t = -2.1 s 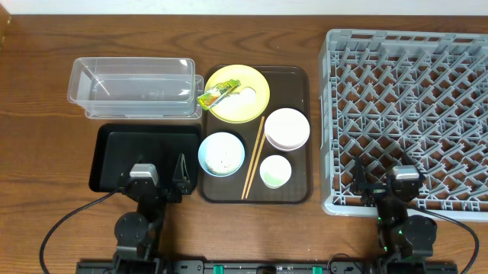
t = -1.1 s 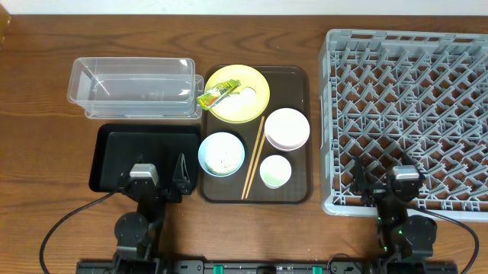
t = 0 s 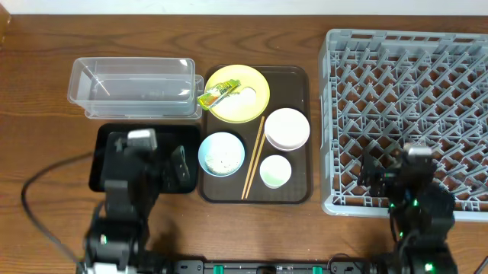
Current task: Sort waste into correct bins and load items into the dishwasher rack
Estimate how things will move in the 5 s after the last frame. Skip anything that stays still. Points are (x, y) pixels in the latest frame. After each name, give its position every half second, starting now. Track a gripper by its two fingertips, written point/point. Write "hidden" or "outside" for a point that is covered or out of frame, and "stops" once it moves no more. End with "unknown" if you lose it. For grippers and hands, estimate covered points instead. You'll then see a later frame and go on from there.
crumpled white napkin: (238, 100) (238, 100) (238, 100) (238, 100) (238, 100) (238, 100) (242, 99) (247, 97) (233, 83) (173, 62) (162, 91)
robot's left gripper: (143, 153)/(182, 148) (155, 147)/(192, 142) (181, 95)/(218, 102) (223, 80)/(252, 94) (232, 93)/(257, 106) (233, 97)/(257, 109) (235, 103)/(249, 109) (242, 105)/(243, 106) (235, 91)/(236, 91) (160, 74)/(167, 68) (175, 73)/(193, 67)

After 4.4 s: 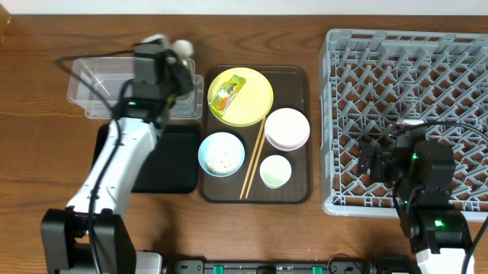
green snack wrapper: (226, 95) (226, 95) (226, 95) (226, 95) hidden hidden hidden hidden (169, 88) stops
crumpled white napkin: (176, 55) (162, 91) stops
robot's left gripper: (173, 71)/(176, 69) (163, 72)/(178, 63) (215, 79)/(240, 89) (212, 89)/(235, 99) (213, 97)/(231, 105) (223, 107)/(224, 107) (216, 80)/(217, 80) (149, 84)/(162, 71) (157, 95)/(185, 79) (211, 131)/(242, 128) (233, 147)/(255, 147)

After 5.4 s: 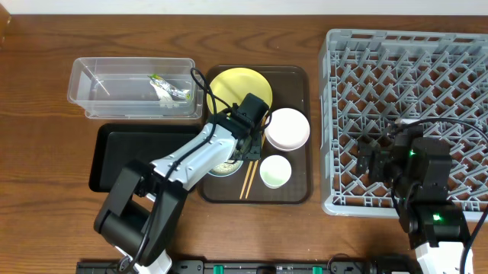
light blue bowl: (221, 155) (221, 153) (218, 149) (206, 146) (190, 143) (171, 140) (163, 138) (163, 138) (161, 137) (165, 135) (189, 138)
leftover rice: (222, 159) (221, 158) (218, 154) (204, 152) (184, 154) (165, 159) (157, 161) stops
robot's left gripper: (240, 151)/(251, 152) (242, 154)/(245, 154) (240, 156)/(241, 156) (209, 135)/(210, 135) (191, 137)/(192, 137) (166, 126)/(166, 126) (152, 122)/(152, 121) (153, 122)/(152, 121) (148, 118)/(148, 117) (150, 119)/(149, 119) (199, 127)/(200, 126)

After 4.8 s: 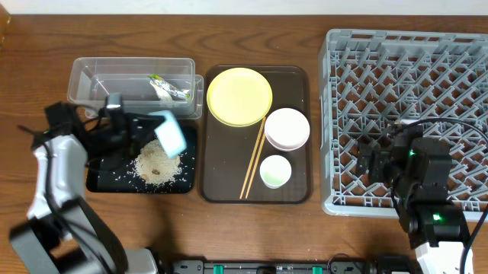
light blue bowl: (169, 134) (212, 142) (226, 146) (229, 147) (232, 148) hidden (232, 148) stops
white cup: (275, 171) (275, 171) (275, 171) (275, 171) (275, 172) (272, 164) (270, 137) (281, 113) (294, 124) (300, 128) (301, 127)
robot's left gripper: (168, 120)/(168, 119) (235, 138)/(235, 138) (239, 147)/(247, 148) (237, 138)/(254, 142) (258, 158)/(274, 164) (265, 171)/(266, 171) (244, 112)/(245, 112) (271, 116)/(271, 116) (286, 129)/(286, 129) (290, 134)/(291, 133) (289, 135)/(292, 131)
robot's right gripper: (359, 144)/(400, 145) (358, 144)/(400, 145) (358, 144)/(400, 145) (358, 144)/(400, 145) (358, 144)/(400, 145) (358, 145)/(400, 146) (340, 134)/(378, 127) (304, 150)/(320, 127) (302, 142)/(313, 113) (295, 144)/(303, 119) (296, 141)/(302, 123)

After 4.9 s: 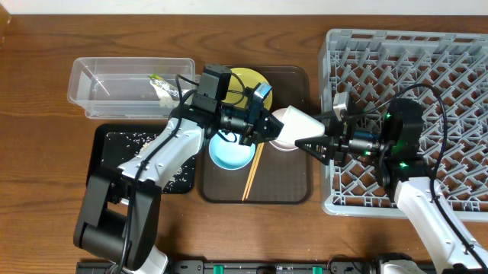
white cup: (300, 127) (311, 128) (357, 131) (394, 134) (396, 141) (396, 144) (394, 146) (393, 148) hidden hidden hidden
robot's left gripper: (290, 134)/(291, 132) (264, 133)/(273, 128) (201, 133)/(216, 131) (190, 130)/(208, 128) (190, 129)/(207, 127) (189, 129)/(207, 127) (181, 137)/(199, 134) (164, 145)/(185, 138) stops
robot's right gripper: (297, 141)/(302, 123) (301, 138)/(311, 127) (345, 120)/(367, 116) (395, 142)/(421, 147) (391, 139)/(416, 144) (379, 143)/(414, 150) (365, 106)/(400, 110) (294, 112)/(317, 97) (289, 120)/(306, 108) (302, 127)/(304, 126) (304, 123)/(304, 123)

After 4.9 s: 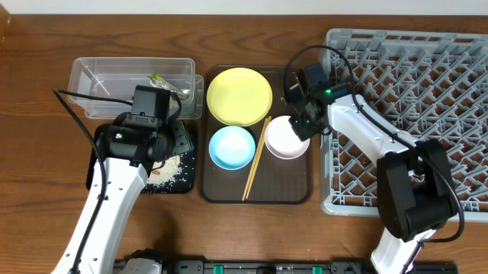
light blue bowl: (232, 148) (232, 148) (232, 148) (232, 148) (232, 148) (232, 148) (232, 148) (232, 148) (258, 121) (285, 95) (300, 79)
pale pink bowl: (287, 137) (322, 76) (370, 40) (386, 36) (374, 42) (364, 49) hidden (345, 75) hidden hidden hidden
robot's left gripper: (162, 145)/(185, 137) (162, 145)/(185, 137) (162, 145)/(184, 137) (162, 144)/(184, 137) (162, 144)/(184, 137) (162, 144)/(184, 137) (162, 145)/(184, 138) (133, 159)/(155, 147) stops
robot's right gripper: (303, 127)/(303, 127) (336, 62)/(336, 62) (409, 19)/(409, 19) (395, 37)/(395, 37) (390, 42)/(390, 42) (373, 55)/(374, 55) (340, 76)/(365, 70) (257, 115)/(275, 104) (247, 147)/(255, 143) (271, 114)/(271, 114) (382, 46)/(382, 46)

